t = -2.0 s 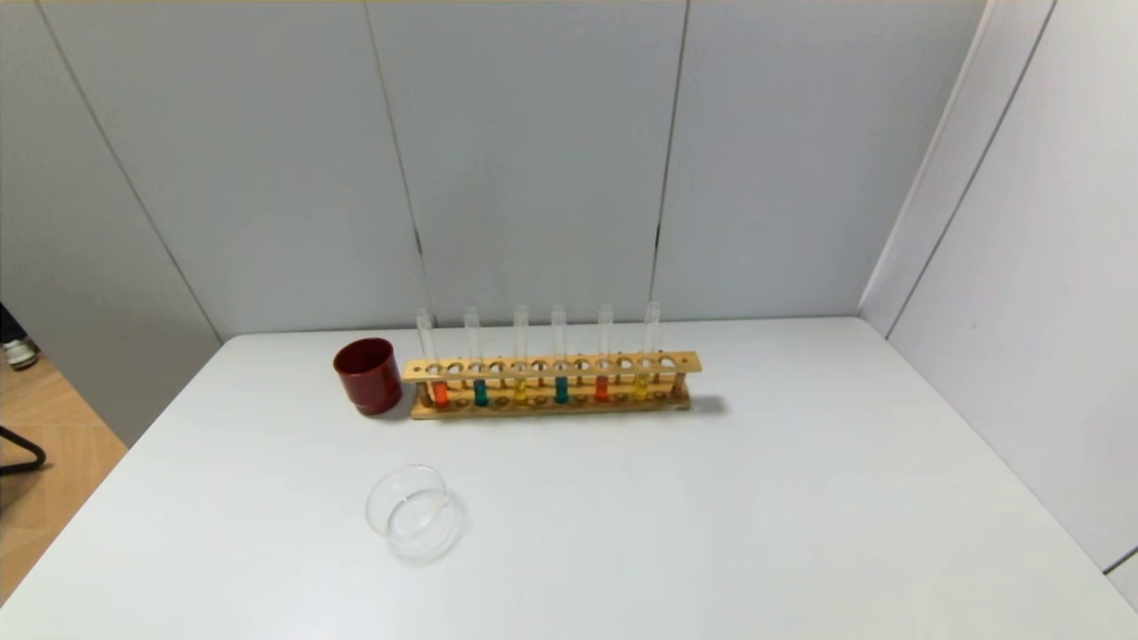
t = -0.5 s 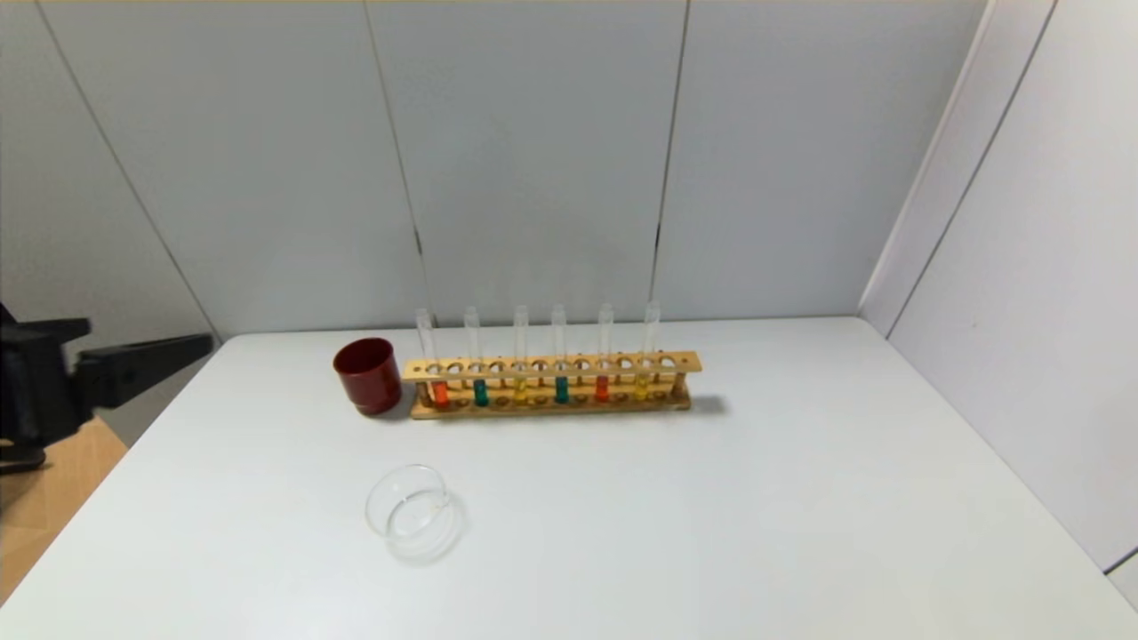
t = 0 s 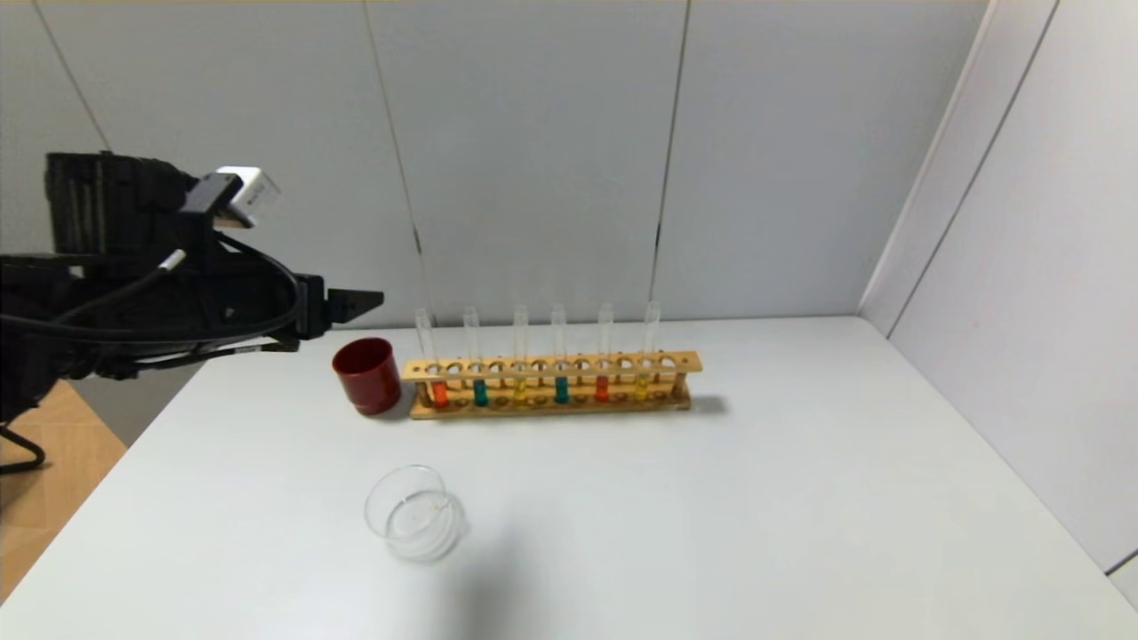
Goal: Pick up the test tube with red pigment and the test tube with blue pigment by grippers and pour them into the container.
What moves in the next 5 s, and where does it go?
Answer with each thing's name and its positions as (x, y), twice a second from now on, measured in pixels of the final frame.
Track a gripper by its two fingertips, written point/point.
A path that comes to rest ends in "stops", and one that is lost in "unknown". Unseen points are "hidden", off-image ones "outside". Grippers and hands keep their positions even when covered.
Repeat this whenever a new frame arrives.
test tube with red liquid: (432, 359) (432, 359) (432, 359) (432, 359) (432, 359) (423, 325) (414, 292) (388, 264) (340, 308) (309, 358) (307, 388)
robot's left gripper: (297, 280)/(377, 288) (363, 322)/(430, 328) (381, 334)/(444, 339) (392, 335)/(453, 339) (416, 336)/(446, 338) (426, 333)/(436, 334) (419, 277)/(429, 278) (390, 230)/(401, 232) (346, 281)/(359, 284) (308, 325)/(321, 328) (320, 366)/(332, 371)

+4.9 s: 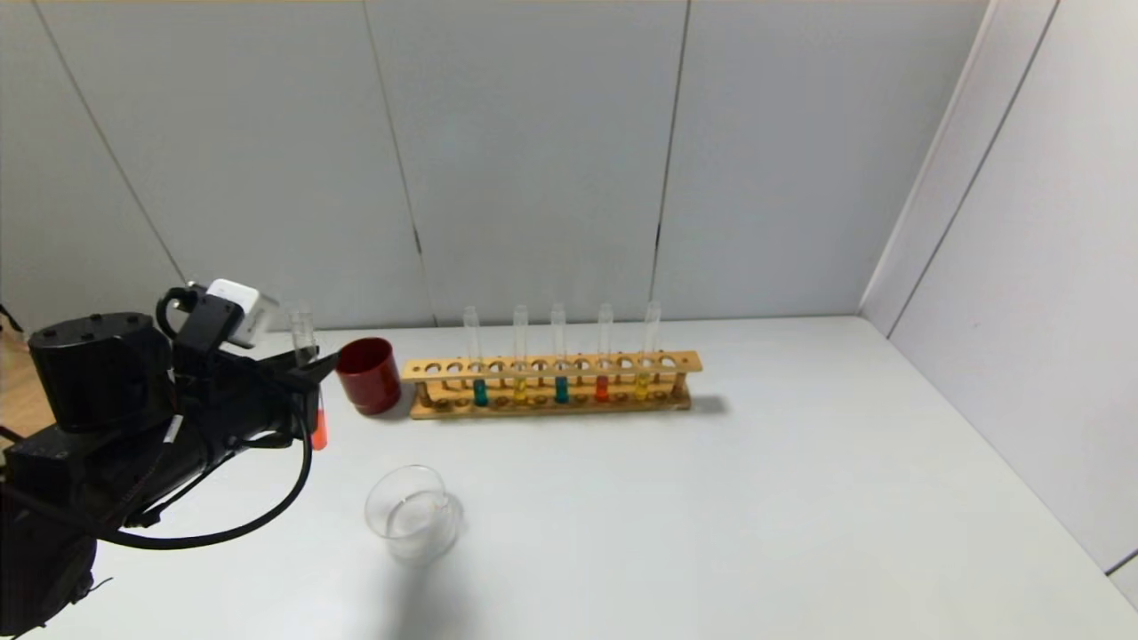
test tube with red liquid: (309, 380) (301, 407) (304, 409) (304, 396) (306, 407) (316, 427) (320, 430) (322, 436) stops
robot's left gripper: (315, 349)/(328, 354) (314, 386)/(323, 395) (323, 387)/(330, 398) (323, 363)/(330, 374) (328, 379)/(333, 392) (346, 405)/(351, 418) (347, 410)/(350, 422) (347, 422)/(350, 435) (348, 427)/(350, 440) stops

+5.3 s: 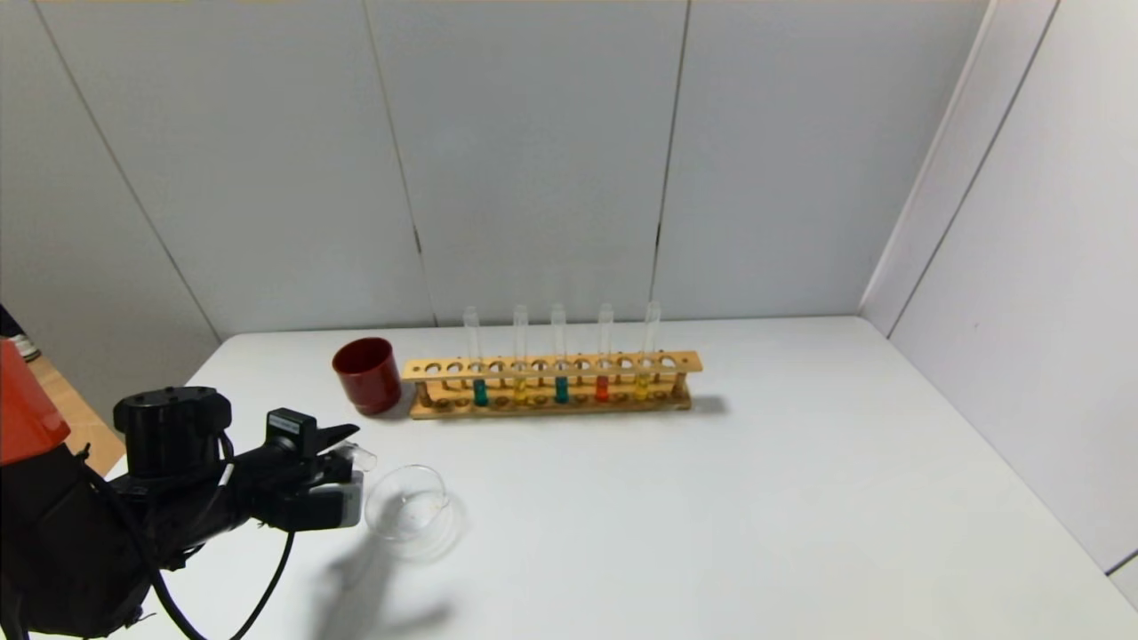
test tube with red liquid: (329, 437) (332, 434) (334, 432) (338, 432) (340, 432) (341, 430) (341, 427) (341, 422) (342, 413) (345, 400) (347, 391)
robot's left gripper: (352, 430)/(352, 442) (358, 427)/(357, 439) (361, 426)/(359, 438) (362, 425)/(361, 437) (368, 426)/(366, 438) (368, 425)/(365, 436) (366, 424)/(363, 435) (368, 419)/(364, 430) (368, 413)/(364, 423) (380, 408)/(375, 417) (373, 393)/(367, 401)

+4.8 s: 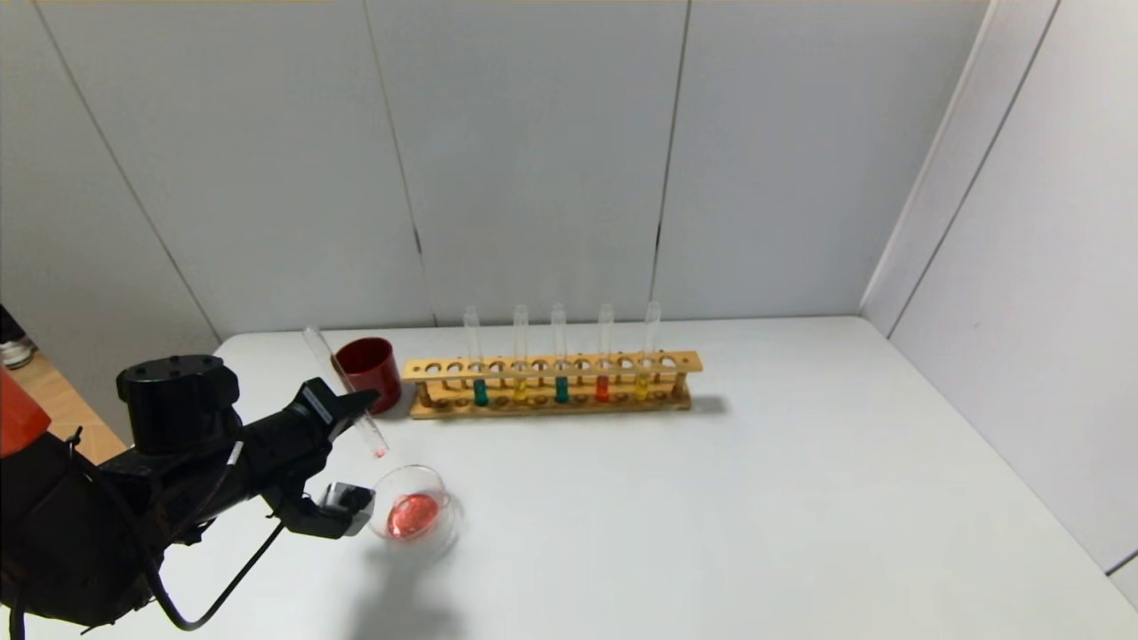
test tube with red liquid: (347, 393) (345, 389) (318, 405) (291, 395) (283, 305) (303, 288) (339, 295) (370, 303) (377, 321) (379, 331) (378, 340)
robot's left gripper: (374, 394)/(368, 403) (372, 390)/(367, 398) (348, 401)/(344, 412) (301, 377)/(306, 390) (278, 269)/(292, 277) (306, 256)/(319, 259) (346, 261)/(358, 262) (364, 280)/(375, 281) (373, 297)/(383, 298) (367, 298)/(397, 302) (339, 287)/(407, 297)

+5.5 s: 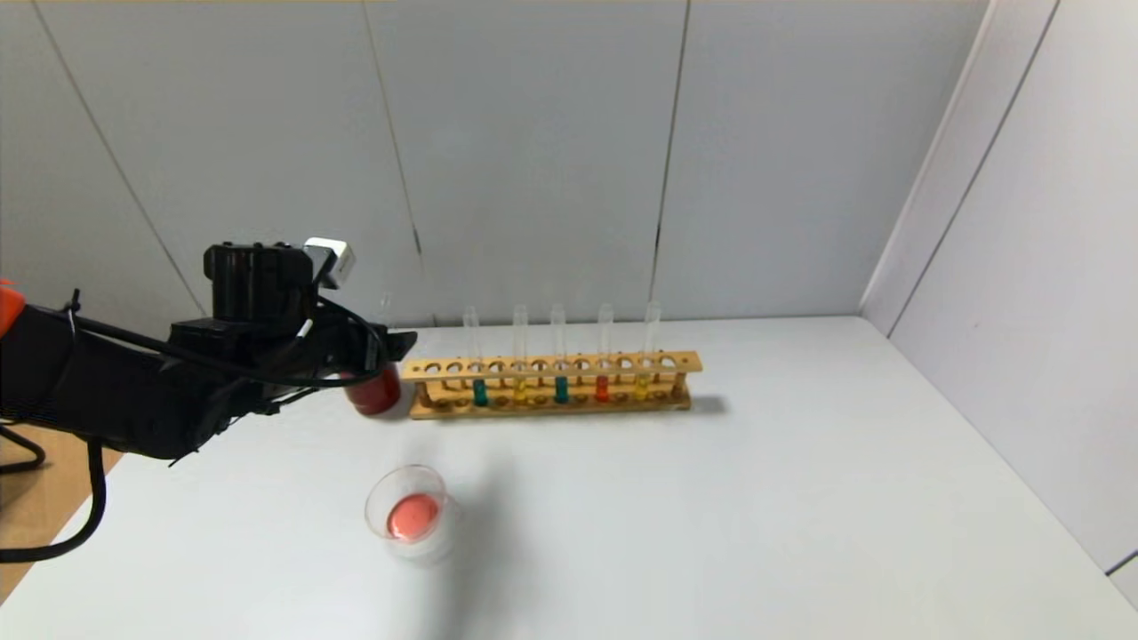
test tube with blue liquid: (477, 357) (477, 357) (477, 357) (476, 357) (475, 357) (473, 357) (470, 344) (440, 289) (372, 282) (334, 327) (319, 362)
robot's left gripper: (333, 318)/(408, 328) (385, 342)/(462, 347) (407, 344)/(480, 349) (428, 338)/(496, 346) (435, 340)/(499, 349) (456, 340)/(481, 343) (466, 332)/(476, 334) (444, 279)/(455, 282) (370, 262)/(383, 266) (295, 326)/(310, 331) (292, 348)/(304, 357)

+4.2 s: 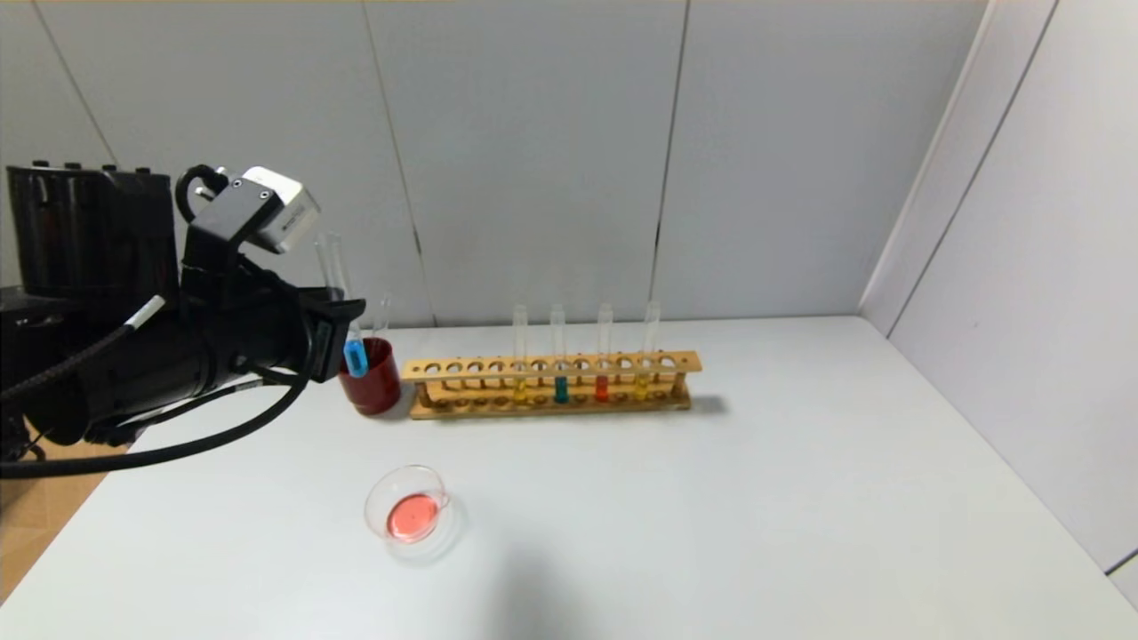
test tube with blue liquid: (343, 306) (328, 341) (313, 376) (330, 388) (334, 399) (342, 409) (345, 413) (348, 415) (352, 416) (355, 418) (365, 420)
robot's left gripper: (343, 286)/(357, 292) (272, 332)/(287, 338) (305, 361)/(315, 372) (339, 379)/(346, 391) (346, 405)/(350, 418) (347, 398)/(348, 411) (348, 400)/(347, 413) (352, 411)/(351, 424) (347, 412)/(345, 424) (360, 410)/(357, 421) (368, 413)/(364, 424)

